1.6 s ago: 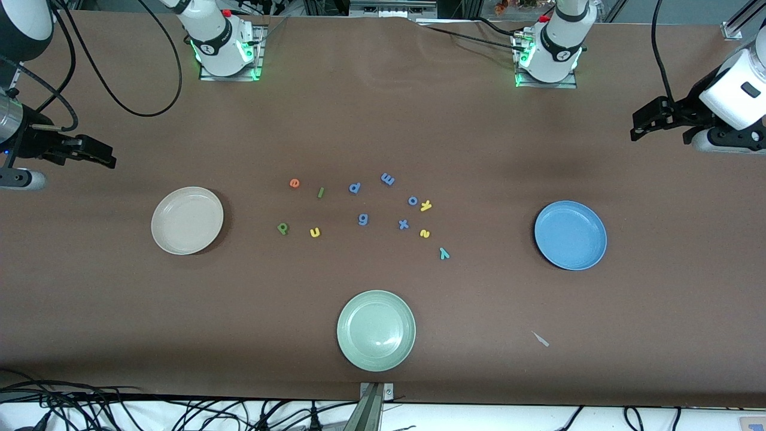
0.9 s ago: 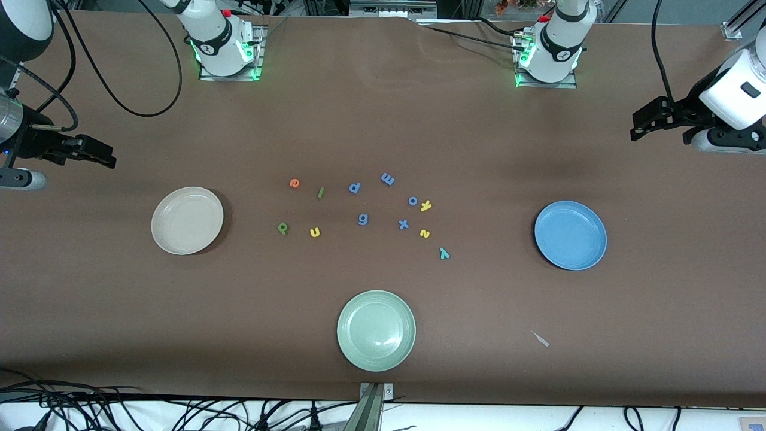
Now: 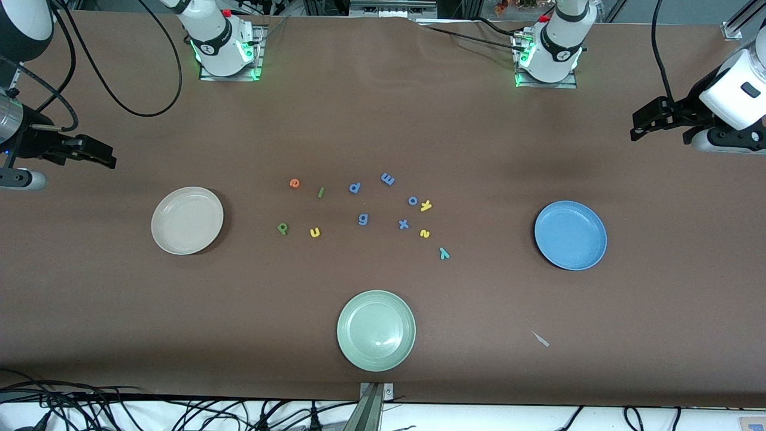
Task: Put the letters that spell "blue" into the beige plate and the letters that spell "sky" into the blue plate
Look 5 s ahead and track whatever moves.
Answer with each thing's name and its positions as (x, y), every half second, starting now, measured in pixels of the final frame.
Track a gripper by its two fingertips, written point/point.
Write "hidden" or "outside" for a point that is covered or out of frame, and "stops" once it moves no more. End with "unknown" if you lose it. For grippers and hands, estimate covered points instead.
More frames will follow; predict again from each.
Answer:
green letter b: (283, 227) (283, 227) (283, 227) (283, 227) hidden hidden hidden hidden hidden (292, 213) hidden
robot's left gripper: (632, 136)/(680, 139) (632, 136)/(680, 139) (632, 136)/(680, 139) (632, 136)/(680, 139) (632, 136)/(681, 139) (622, 134)/(671, 138) (612, 128)/(661, 134) (558, 158)/(601, 167) (495, 198)/(531, 210) (458, 217)/(489, 230) (452, 224)/(482, 235)
robot's right gripper: (68, 161)/(113, 164) (68, 161)/(113, 164) (68, 161)/(113, 164) (70, 162)/(115, 165) (137, 185)/(179, 183) (234, 226)/(268, 227) (261, 232)/(292, 235) (265, 230)/(295, 232) (271, 231)/(291, 233) (277, 232)/(285, 233) (258, 235)/(262, 235)

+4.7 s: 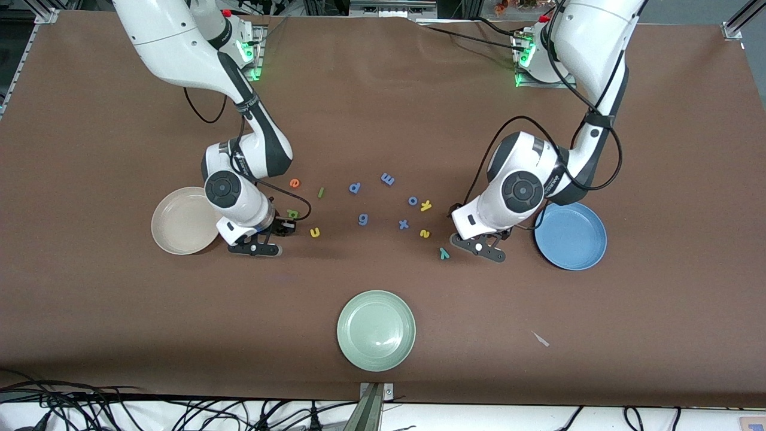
robot's left gripper: (458, 218)/(489, 230) (445, 231)/(475, 241) (433, 245)/(462, 255) (431, 247)/(457, 255) (432, 246)/(456, 254) (435, 246)/(448, 250) (442, 247)/(445, 248) (463, 236)/(466, 237) (534, 230)/(537, 231) (555, 225)/(559, 227) (546, 222)/(561, 229)
robot's right gripper: (279, 234)/(283, 234) (251, 234)/(255, 235) (257, 228)/(276, 230) (269, 219)/(300, 223) (276, 215)/(305, 219) (279, 215)/(303, 218) (282, 215)/(301, 218) (284, 215)/(301, 217) (286, 215)/(299, 216) (284, 214)/(295, 215) (215, 215)/(227, 213)

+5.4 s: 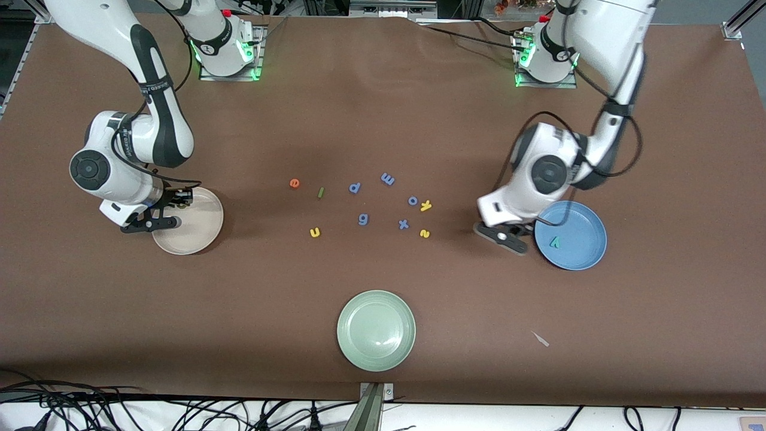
yellow letter s: (424, 233) hidden hidden hidden hidden hidden hidden hidden hidden (582, 237) (582, 237)
robot's left gripper: (488, 220)/(503, 228) (421, 211)/(436, 216) (415, 225)/(431, 229) (415, 226)/(431, 230) (419, 228)/(433, 232) (422, 229)/(431, 232) (483, 233)/(493, 237) (550, 224)/(558, 229) (584, 224)/(596, 233) (562, 221)/(583, 239) (471, 201)/(494, 215)
robot's right gripper: (174, 205)/(188, 203) (176, 205)/(209, 202) (230, 196)/(262, 198) (266, 187)/(296, 191) (277, 179)/(305, 183) (277, 178)/(305, 183) (282, 182)/(304, 185) (289, 184)/(298, 186) (282, 189)/(291, 190) (225, 198)/(234, 198) (189, 207)/(204, 206)

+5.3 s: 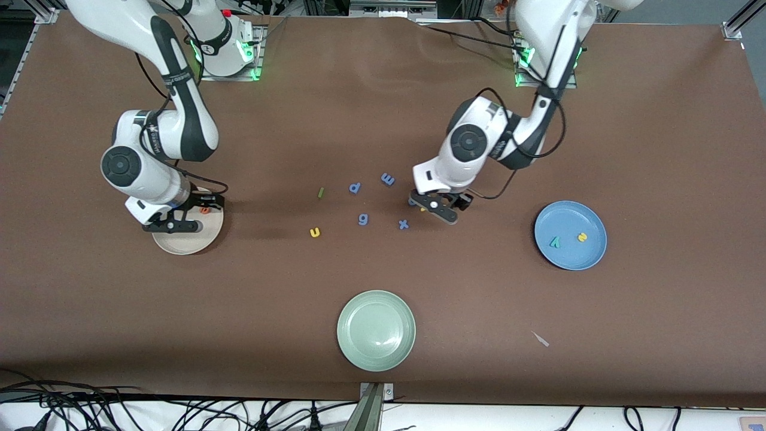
yellow letter k: (425, 205) (425, 205) hidden hidden hidden hidden hidden (564, 227) stops
robot's left gripper: (432, 190)/(454, 203) (419, 197)/(440, 210) (421, 199)/(439, 211) (427, 204)/(435, 209) (460, 220)/(467, 224) (556, 228)/(564, 232) (556, 217)/(579, 233) (568, 201)/(598, 221) (580, 160)/(617, 180) (608, 121)/(653, 140) (606, 116)/(653, 129)
robot's right gripper: (190, 207)/(218, 207) (241, 196)/(273, 202) (291, 187)/(320, 196) (306, 182)/(333, 193) (310, 184)/(329, 192) (319, 188)/(323, 190) (299, 193)/(301, 194) (239, 200)/(242, 200) (191, 206)/(195, 206) (189, 214)/(217, 212) (235, 220)/(268, 217)

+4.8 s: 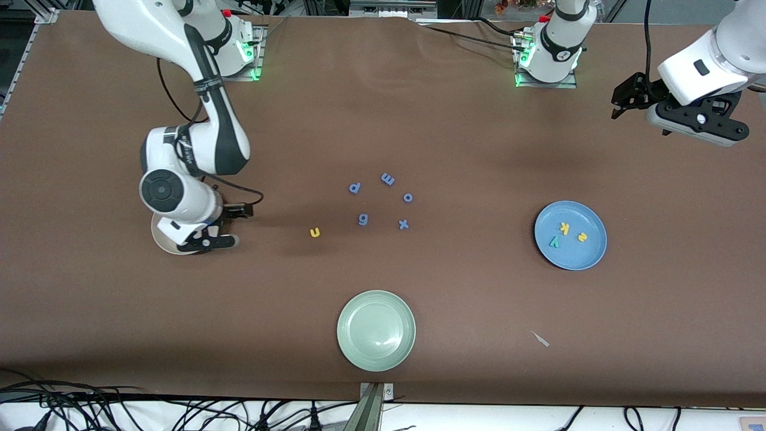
yellow letter u: (315, 232) (315, 232) (315, 232) (315, 232) (315, 233) (316, 235) (265, 238) hidden (197, 230) stops
robot's left gripper: (614, 115)/(661, 130) (598, 121)/(645, 133) (599, 121)/(646, 133) (609, 124)/(657, 135) (617, 126)/(666, 136) (614, 138)/(662, 148) (607, 142)/(656, 154) (613, 144)/(662, 155) stops
robot's right gripper: (211, 218)/(245, 215) (264, 220)/(297, 218) (291, 229)/(322, 227) (298, 231)/(328, 228) (309, 233)/(323, 231) (312, 233)/(320, 233) (258, 235)/(267, 234) (196, 227)/(206, 226) (176, 222)/(203, 220) (177, 218)/(212, 214) (180, 209)/(218, 204)

